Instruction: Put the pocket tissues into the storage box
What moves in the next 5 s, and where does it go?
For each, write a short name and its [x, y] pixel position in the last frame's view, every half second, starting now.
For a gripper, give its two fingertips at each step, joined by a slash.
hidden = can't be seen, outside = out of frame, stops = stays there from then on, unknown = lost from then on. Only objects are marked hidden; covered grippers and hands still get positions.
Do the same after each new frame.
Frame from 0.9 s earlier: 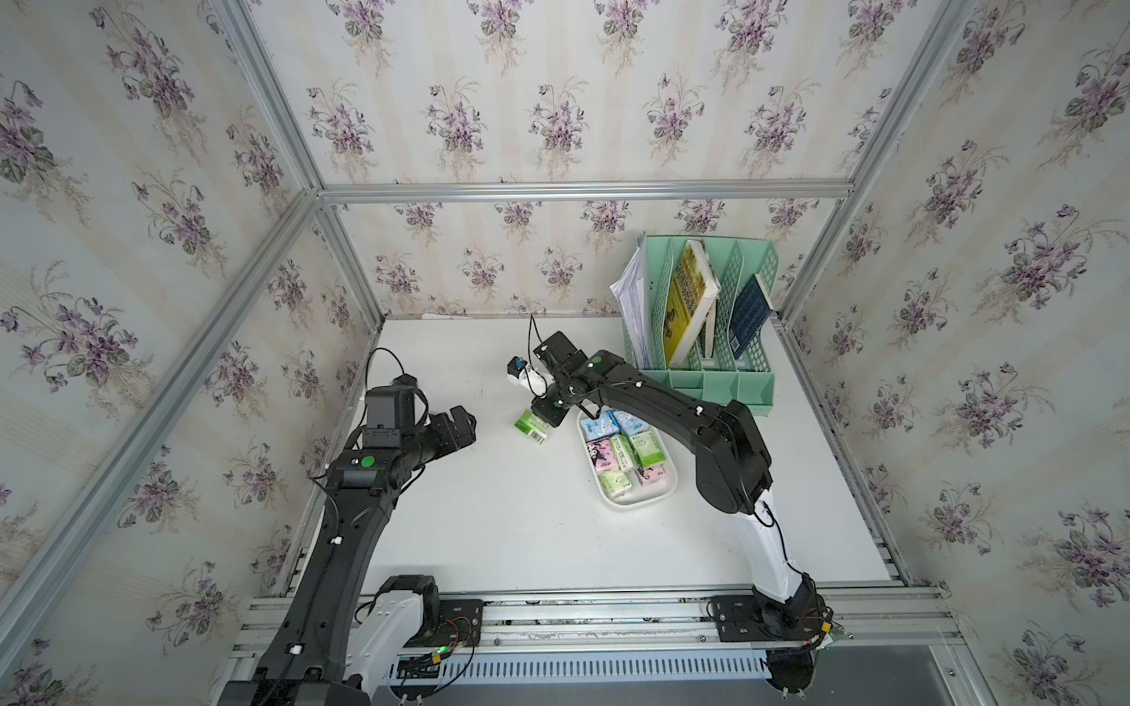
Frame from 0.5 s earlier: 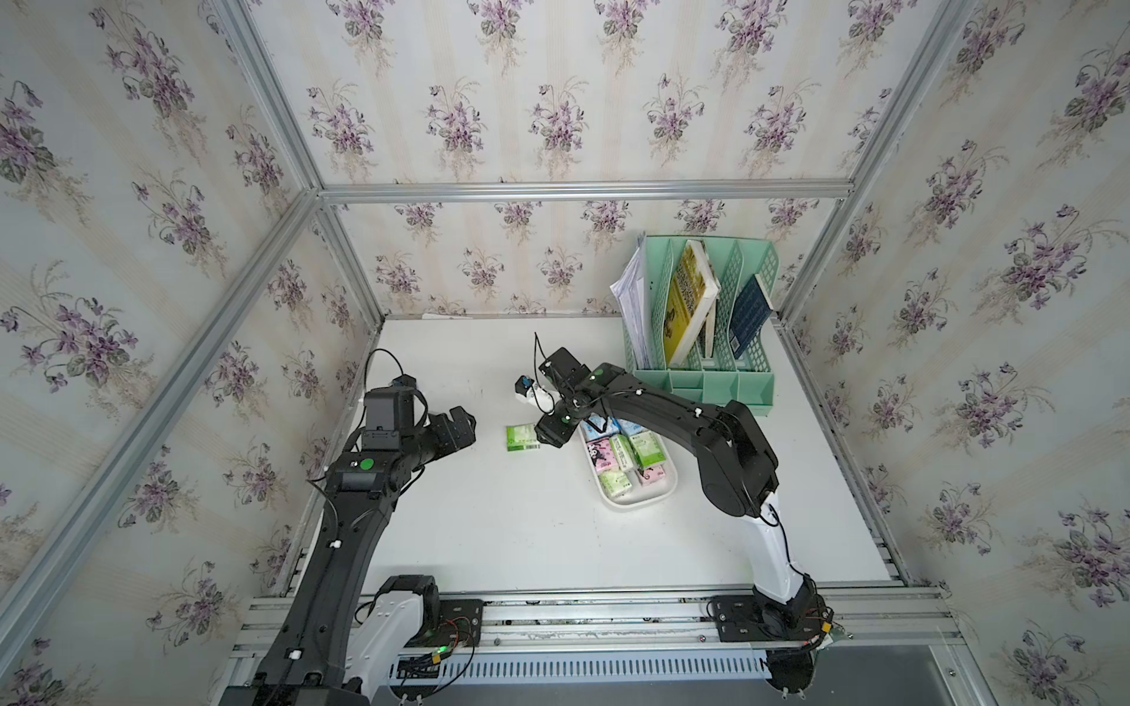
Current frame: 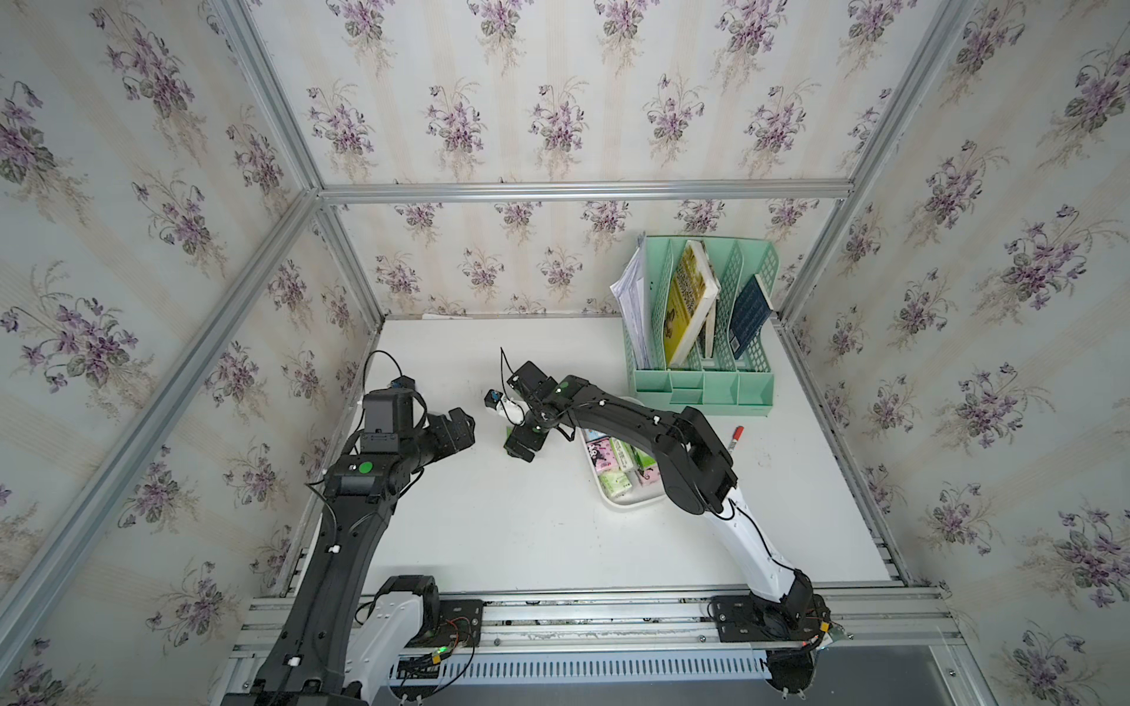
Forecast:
green pocket tissue pack: hidden [517, 441] [557, 430] [621, 464] [625, 466] [623, 491] stops
robot's left gripper: [434, 439]/[473, 420] [433, 439]/[472, 420] [436, 439]/[475, 419] [443, 433]/[480, 413] [443, 431]/[480, 412] [443, 431]/[480, 413] [442, 433]/[480, 414] [440, 435]/[479, 416] [428, 421]/[469, 406] [414, 423]/[458, 419] [424, 420]/[466, 418]
robot's right gripper: [510, 454]/[527, 420] [521, 451]/[528, 438] [557, 442]/[564, 428] [624, 476]/[632, 462] [628, 479]/[637, 462] [619, 484]/[638, 451] [619, 485]/[625, 475] [610, 490]/[620, 477] [625, 405]/[662, 386] [700, 369]/[747, 374] [723, 398]/[768, 406]

